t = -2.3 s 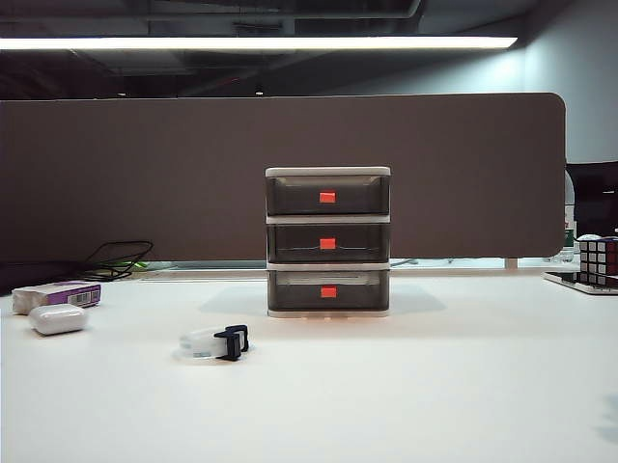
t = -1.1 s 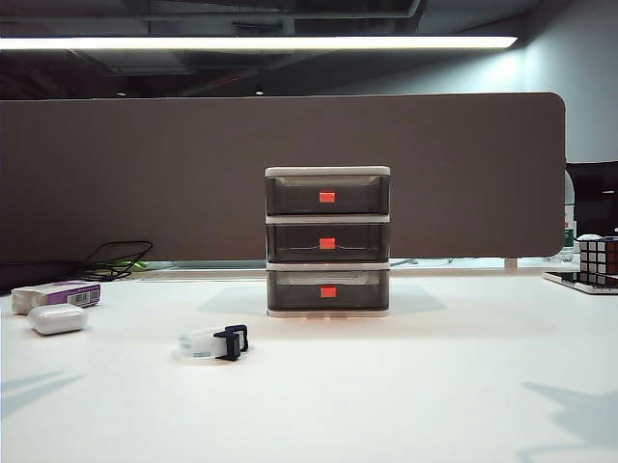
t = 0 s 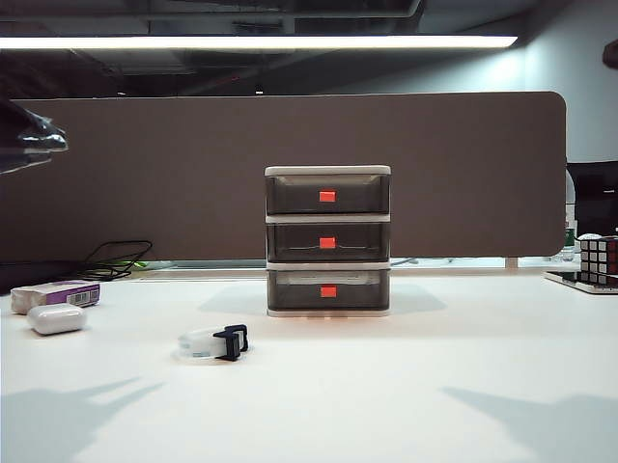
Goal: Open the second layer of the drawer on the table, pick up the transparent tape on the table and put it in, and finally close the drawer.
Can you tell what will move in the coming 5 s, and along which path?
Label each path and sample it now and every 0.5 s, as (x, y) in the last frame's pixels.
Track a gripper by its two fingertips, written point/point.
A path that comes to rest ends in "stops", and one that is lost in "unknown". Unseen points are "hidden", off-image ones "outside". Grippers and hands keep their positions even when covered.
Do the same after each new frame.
robot's left gripper: (48, 147)/(62, 136) (160, 158)/(176, 149) (299, 192)/(315, 185) (313, 190)/(329, 184) (318, 238)/(354, 231) (309, 262)/(350, 255) (322, 246)/(362, 238) (303, 249)/(341, 242) (311, 253)/(343, 247) (317, 250)/(349, 243) (326, 248)/(339, 245)
robot's right gripper: (611, 46)/(611, 46) (575, 87)/(575, 87) (535, 127)/(535, 127) (447, 141)/(447, 141) (403, 150)/(403, 150) (396, 141)/(396, 141) (396, 139)/(396, 139) (394, 148)/(394, 148) stops

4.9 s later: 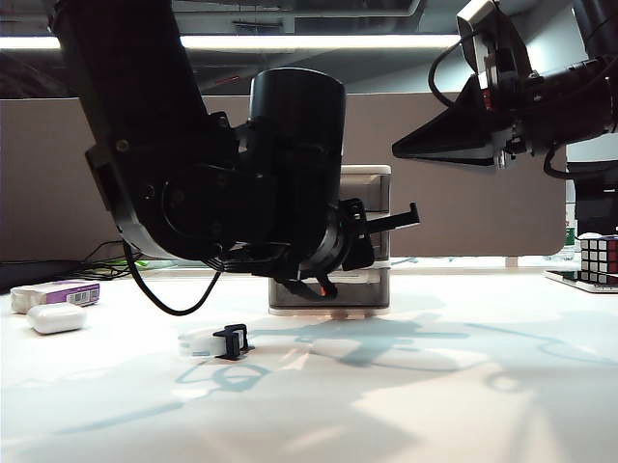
second translucent drawer with red handle: (328, 242) (329, 242) (330, 241) (328, 241) (331, 241) (340, 242) (360, 244) stops
three-drawer plastic cabinet: (328, 241) (329, 241) (330, 240) (328, 240) (330, 240) (335, 240) (345, 240) stops
robot's left gripper: (323, 248)/(343, 244) (327, 246)/(339, 244) (330, 240)/(334, 239) (328, 240)/(331, 239) (328, 241)/(332, 241) (344, 246)/(348, 245) (372, 250)/(376, 249) (361, 259)/(365, 258) (341, 294)/(394, 291) (216, 253)/(274, 258) (152, 294)/(204, 293)
robot's right gripper: (394, 149)/(394, 149) (396, 153)/(396, 153) (391, 184)/(391, 184) (361, 186)/(361, 186) (354, 179)/(354, 179) (358, 183)/(358, 183) (360, 184)/(360, 184) (359, 184)/(359, 184) (360, 185)/(360, 185) (359, 189)/(359, 189) (356, 190)/(356, 190)

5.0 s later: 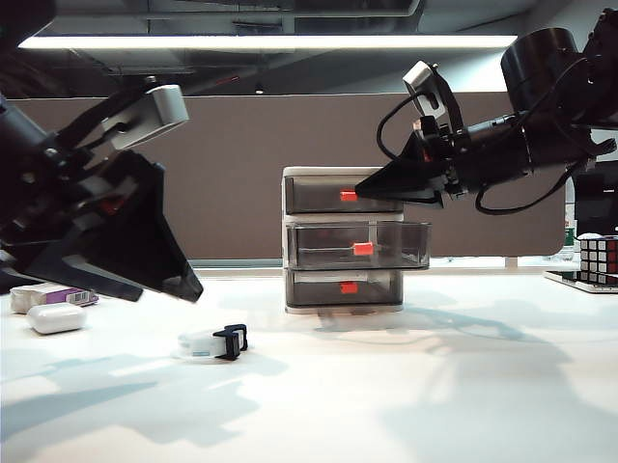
transparent tape with dark dispenser: (214, 343) (214, 343) (214, 343) (214, 343) (210, 318) (238, 188) (303, 166) (327, 197) (331, 224) (331, 255) (331, 255)
robot's left gripper: (144, 293)/(199, 292) (152, 289)/(177, 308) (198, 332)/(221, 356) (216, 338)/(232, 354) (215, 338)/(228, 348) (234, 183)/(251, 184) (309, 155)/(327, 154) (334, 197)/(353, 199) (328, 198)/(358, 201) (337, 188)/(338, 187) (343, 246)/(344, 246)
robot's right gripper: (356, 191)/(356, 191) (355, 191)/(355, 191) (351, 191)/(351, 191) (351, 192)/(351, 192) (351, 193)/(351, 193) (351, 195)/(351, 195) (351, 196)/(351, 196) (362, 180)/(362, 180) (363, 172)/(363, 172) (360, 164)/(360, 164) (351, 118)/(351, 118)

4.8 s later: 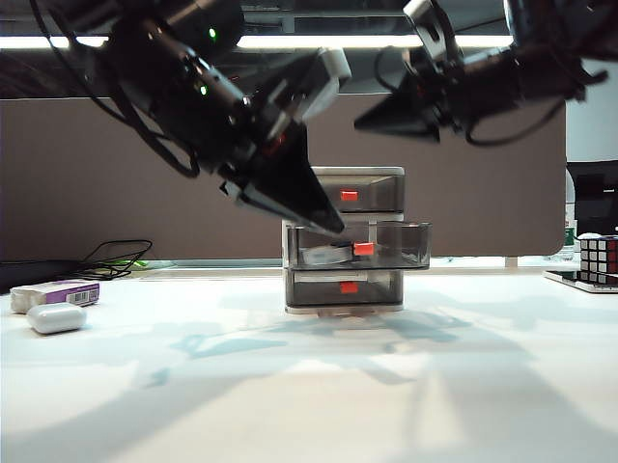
second translucent drawer with red handle: (357, 245) (357, 245) (351, 242) (347, 241) stops
robot's left gripper: (341, 226)/(342, 225) (347, 261)/(348, 260) (343, 237)/(344, 237) (339, 259)/(340, 260) (325, 242)/(326, 243) (335, 234)/(337, 235) (243, 148)/(245, 148) (150, 116)/(152, 115) (47, 81)/(49, 79) (25, 130)/(27, 129) (22, 183)/(24, 182)
robot's right gripper: (356, 126)/(356, 126) (345, 145)/(345, 145) (345, 164)/(345, 164) (345, 166)/(345, 166) (345, 167)/(345, 167) (345, 167)/(345, 167) (379, 106)/(379, 106) (462, 106)/(462, 106) (579, 126)/(579, 126) outside outside

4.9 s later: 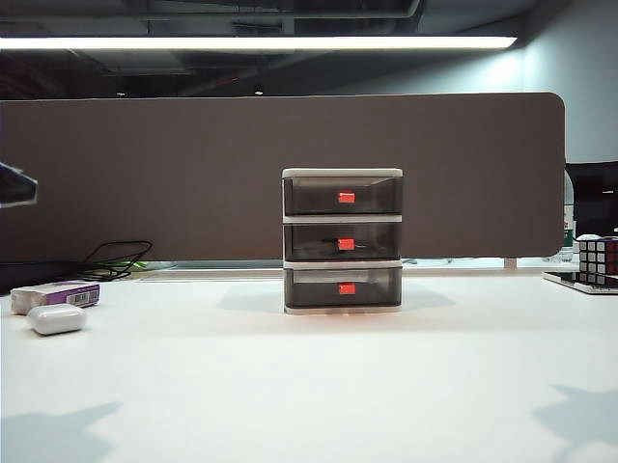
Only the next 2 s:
robot's left gripper: (26, 186)/(28, 185) outside outside outside outside

